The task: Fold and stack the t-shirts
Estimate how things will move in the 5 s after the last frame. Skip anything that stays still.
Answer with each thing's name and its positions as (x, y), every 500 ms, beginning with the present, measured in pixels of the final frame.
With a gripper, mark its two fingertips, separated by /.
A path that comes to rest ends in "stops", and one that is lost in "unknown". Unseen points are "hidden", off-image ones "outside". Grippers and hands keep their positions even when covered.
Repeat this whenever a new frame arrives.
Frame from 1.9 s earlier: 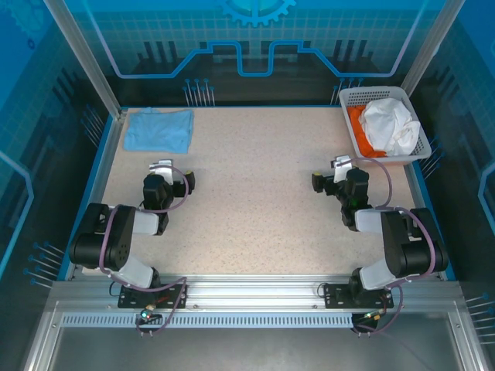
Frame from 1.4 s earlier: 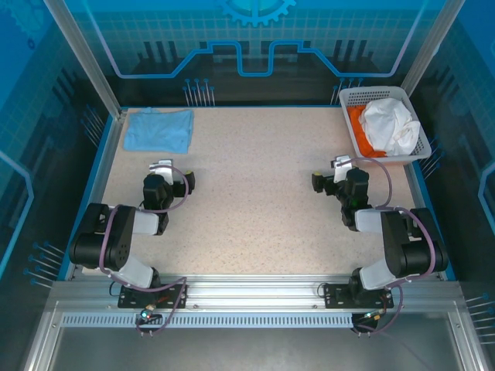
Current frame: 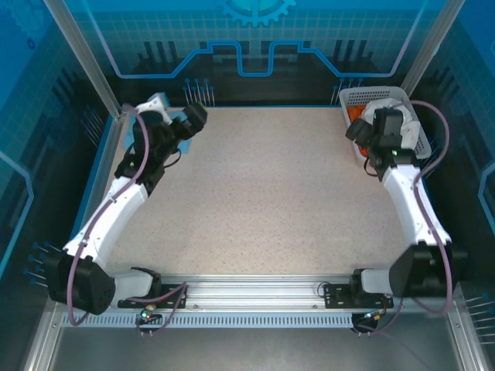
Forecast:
white t-shirt: (389, 127) (389, 127) (389, 127) (387, 109) (382, 92) (364, 91) (354, 74) (251, 154) (244, 158) stops
robot's left gripper: (179, 121)/(200, 108) (218, 164)/(244, 165) (222, 169)/(247, 170) (226, 173)/(249, 174) (226, 172)/(250, 173) (230, 171)/(253, 173) (208, 161)/(235, 163) (169, 154)/(199, 148) (206, 171)/(232, 167) (203, 187)/(219, 175) (211, 181)/(221, 171)
robot's right gripper: (358, 129)/(382, 142) (376, 113)/(397, 127) (376, 122)/(391, 133) (387, 110)/(390, 112) (390, 81)/(392, 82) (379, 61)/(381, 63) (360, 53)/(363, 53) (269, 125)/(287, 132) (291, 172)/(305, 177) (281, 200)/(292, 203) (278, 203)/(286, 205)

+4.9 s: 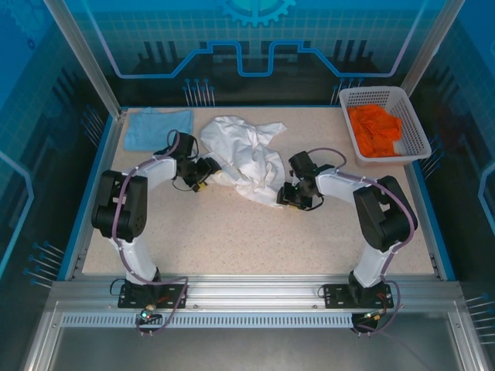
white t-shirt: (244, 158) (246, 158) (246, 161) (252, 180) (253, 182) (252, 183) (251, 184) (247, 193) (252, 154) (264, 133) (274, 177)
robot's left gripper: (207, 185)/(219, 173) (222, 165)/(222, 165) (207, 136)/(210, 132) (196, 173)/(207, 160) (197, 231)/(210, 221) (202, 233)/(206, 230) (205, 199)/(205, 199) (193, 232)/(193, 232) (215, 149)/(215, 149) (143, 115)/(143, 116) (173, 212)/(186, 208)
robot's right gripper: (280, 203)/(289, 205) (283, 203)/(283, 203) (325, 186)/(325, 186) (327, 199)/(327, 200) (327, 200)/(327, 200) (327, 202)/(328, 202) (328, 197)/(328, 197) (316, 231)/(316, 231) (300, 135)/(300, 135) (383, 129)/(384, 129) (346, 215)/(346, 215)

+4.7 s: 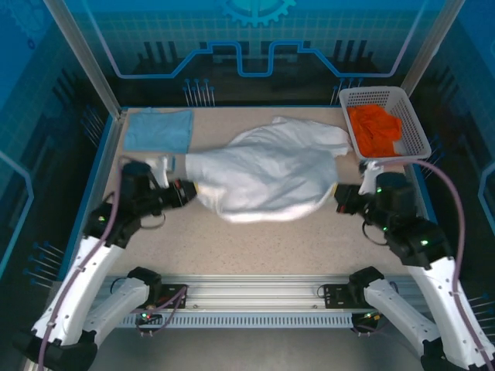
white t-shirt: (269, 169) (278, 184) (282, 192) (281, 190) (267, 182) (257, 183) (254, 183) (254, 183) (258, 185) (264, 187) (267, 188)
robot's left gripper: (195, 186)/(197, 186) (175, 195)/(191, 189) (216, 201)/(233, 193) (245, 182)/(260, 176) (240, 155)/(255, 150) (245, 152)/(259, 145) (208, 126)/(226, 113) (195, 193)/(208, 184) (203, 181)/(213, 174) (214, 163)/(223, 156) (212, 163)/(222, 157)
robot's right gripper: (338, 185)/(338, 185) (345, 207)/(358, 211) (317, 208)/(333, 213) (292, 233)/(306, 236) (236, 225)/(250, 229) (186, 224)/(202, 231) (215, 190)/(233, 192) (271, 137)/(277, 138) (290, 150)/(296, 152) (310, 172)/(318, 178) (301, 141)/(310, 146)

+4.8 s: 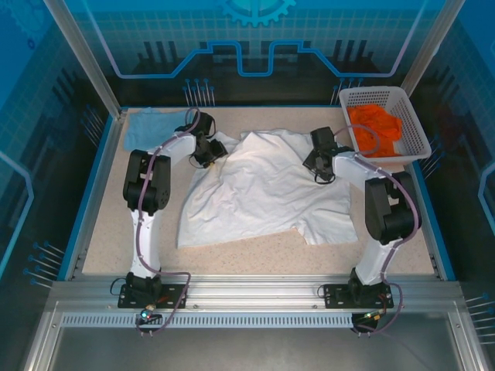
white t-shirt: (267, 188) (268, 188) (269, 188) (270, 188) (271, 188) (271, 188) (271, 188) (271, 188) (271, 188) (272, 181) (273, 170)
robot's left gripper: (213, 163)/(223, 157) (215, 156)/(221, 153) (211, 153)/(216, 150) (189, 154)/(194, 151) (189, 135)/(198, 129) (189, 184)/(203, 176) (183, 253)/(193, 244) (189, 251)/(195, 243) (187, 250)/(194, 242) (188, 249)/(189, 247) (187, 233)/(188, 233)
robot's right gripper: (311, 164)/(321, 171) (292, 143)/(299, 146) (302, 143)/(311, 148) (310, 141)/(320, 148) (310, 135)/(324, 146) (331, 178)/(346, 189) (349, 236)/(362, 250) (348, 237)/(356, 249) (350, 240)/(359, 254) (354, 247)/(357, 252) (355, 232)/(355, 232)

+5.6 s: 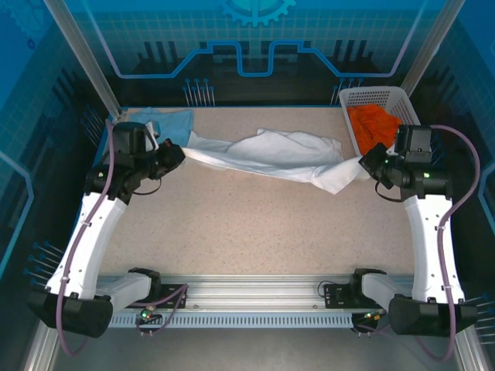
white t-shirt: (275, 158) (272, 174) (271, 138) (269, 130) (263, 164) (257, 198) (255, 210) (254, 209) (254, 208) (256, 205) (262, 192)
robot's left gripper: (183, 154)/(183, 154) (195, 170)/(195, 170) (194, 52)/(194, 52) (180, 175)/(180, 175) (167, 232)/(167, 231) (167, 235)/(167, 234) (161, 222)/(162, 221) (160, 221)/(161, 219) (158, 218)/(169, 205) (184, 206)/(193, 198) (194, 180)/(202, 172)
robot's right gripper: (365, 161)/(365, 161) (345, 176)/(345, 176) (346, 62)/(346, 62) (350, 169)/(350, 169) (339, 223)/(340, 223) (332, 217)/(333, 217) (308, 183)/(308, 183) (300, 182)/(300, 182) (303, 174)/(315, 177) (292, 166)/(301, 169) (312, 150)/(321, 156)

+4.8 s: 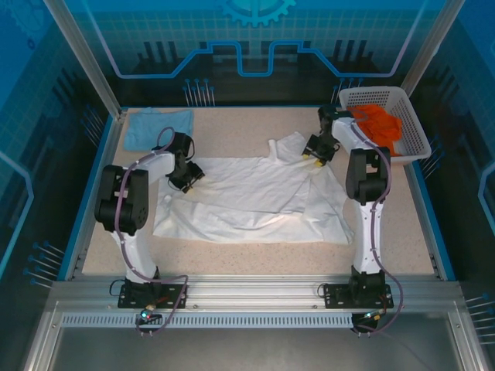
white t-shirt: (260, 197) (264, 184) (265, 181) (265, 181) (265, 181) (265, 181) (265, 181) (265, 181) (265, 181) (264, 183) (264, 191)
robot's left gripper: (191, 188)/(199, 180) (190, 173)/(202, 163) (175, 177)/(188, 164) (180, 184)/(190, 175) (180, 187)/(191, 178) (176, 184)/(187, 177) (180, 186)/(184, 184) (181, 181)/(182, 181) (176, 193)/(176, 193) (173, 227)/(173, 227) (158, 239)/(159, 239)
robot's right gripper: (306, 159)/(314, 164) (308, 138)/(321, 147) (309, 131)/(325, 139) (311, 158)/(324, 165) (311, 160)/(319, 164) (311, 160)/(317, 162) (311, 160)/(316, 162) (313, 161)/(313, 161) (320, 173)/(320, 173) (332, 216)/(333, 216) (344, 232)/(344, 232)

